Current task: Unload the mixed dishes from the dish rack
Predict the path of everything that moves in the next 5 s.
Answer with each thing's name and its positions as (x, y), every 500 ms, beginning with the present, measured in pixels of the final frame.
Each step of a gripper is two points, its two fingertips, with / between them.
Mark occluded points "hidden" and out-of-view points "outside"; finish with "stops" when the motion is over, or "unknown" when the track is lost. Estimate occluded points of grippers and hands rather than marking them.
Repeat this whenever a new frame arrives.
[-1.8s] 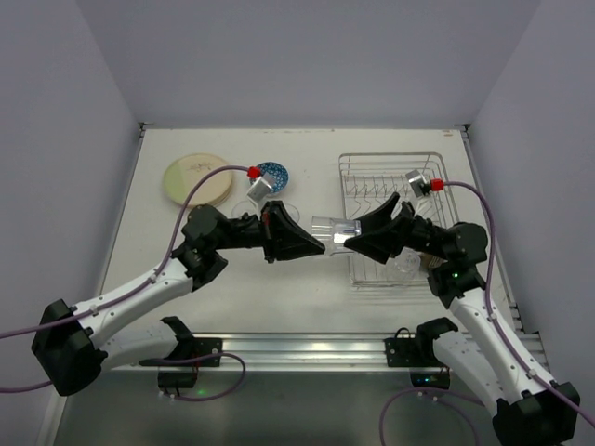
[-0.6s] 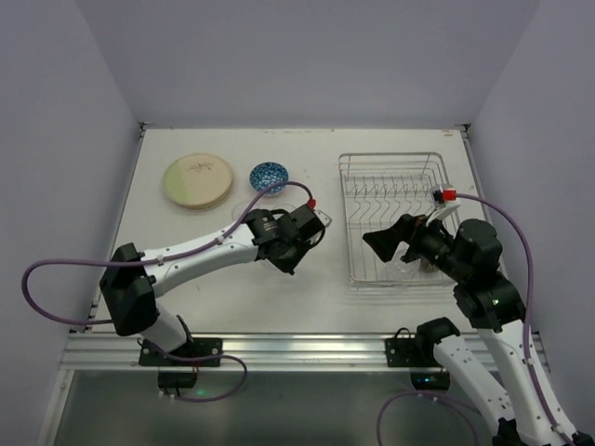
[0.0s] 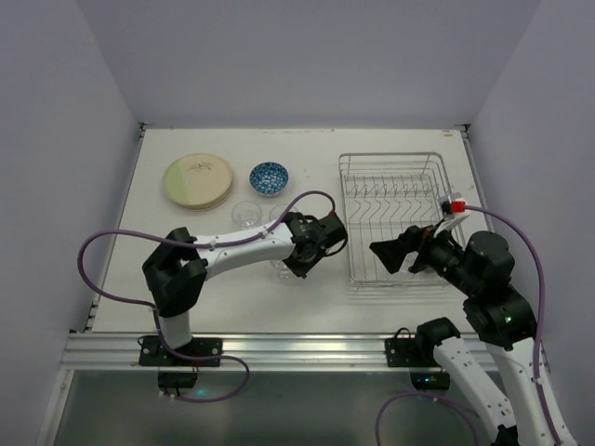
clear drinking glass: (403, 265) (403, 265) (403, 265) (403, 265) (403, 265) (399, 263) (374, 249) (349, 239) (341, 246) (307, 221) hidden
robot's left gripper: (293, 269)/(295, 272) (284, 245)/(309, 269) (213, 201)/(252, 204) (183, 228)/(221, 227) (188, 230)/(226, 231) (192, 229)/(230, 231) (222, 230)/(257, 237) (318, 239)/(323, 262) (331, 263)/(331, 263) (295, 230)/(295, 230) (248, 253)/(248, 253)
robot's right gripper: (373, 244)/(398, 236) (382, 237)/(412, 235) (395, 234)/(428, 244) (394, 242)/(426, 255) (393, 252)/(423, 264) (395, 256)/(418, 265) (393, 237)/(415, 246) (357, 246)/(365, 234) (354, 259)/(355, 240) (374, 216)/(398, 217) (387, 230)/(417, 236)

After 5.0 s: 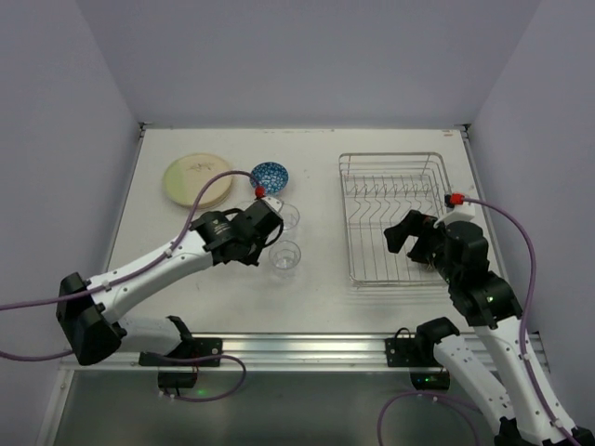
brown patterned mug: (429, 259) (429, 259) (429, 259) (429, 259) (429, 259) (429, 259) (428, 259) (426, 251) (408, 221) (366, 232) (361, 245)
robot's left gripper: (248, 254)/(248, 254) (256, 271)/(256, 271) (254, 266)/(258, 269) (233, 226)/(266, 240) (191, 226)/(229, 230) (195, 231)/(232, 236) (200, 232)/(237, 239) (202, 232)/(238, 240) (231, 230)/(262, 243) (311, 222)/(321, 245) (347, 251)/(342, 266)
robot's right gripper: (387, 230)/(418, 237) (391, 234)/(423, 239) (391, 235)/(423, 240) (400, 234)/(433, 242) (423, 236)/(452, 258) (423, 242)/(450, 265) (421, 241)/(445, 262) (426, 243)/(442, 255) (405, 210)/(421, 218) (366, 247)/(370, 229) (366, 261)/(365, 237)

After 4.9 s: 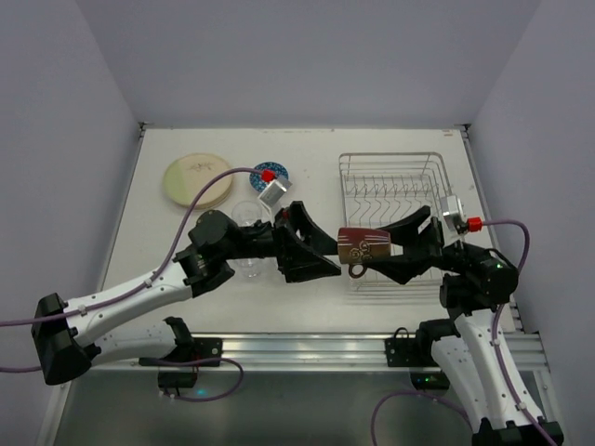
brown patterned mug: (363, 247) (338, 226) (318, 208) (193, 228) (204, 240) stops
robot's left gripper: (345, 249)/(340, 267) (354, 257)/(354, 257) (303, 208)/(303, 208) (199, 211)/(200, 211) (215, 244)/(215, 244) (214, 245)/(221, 245) (188, 214)/(221, 210) (120, 220)/(162, 211) (102, 242)/(146, 234) (103, 246)/(146, 237) (107, 245)/(150, 236)
robot's right gripper: (366, 260)/(366, 237) (364, 265)/(362, 239) (367, 213)/(386, 198) (370, 219)/(395, 220) (369, 219)/(395, 220) (368, 220)/(393, 220) (373, 221)/(398, 221) (422, 222)/(458, 225) (442, 252)/(482, 254) (437, 249)/(475, 251) (430, 245)/(468, 247)

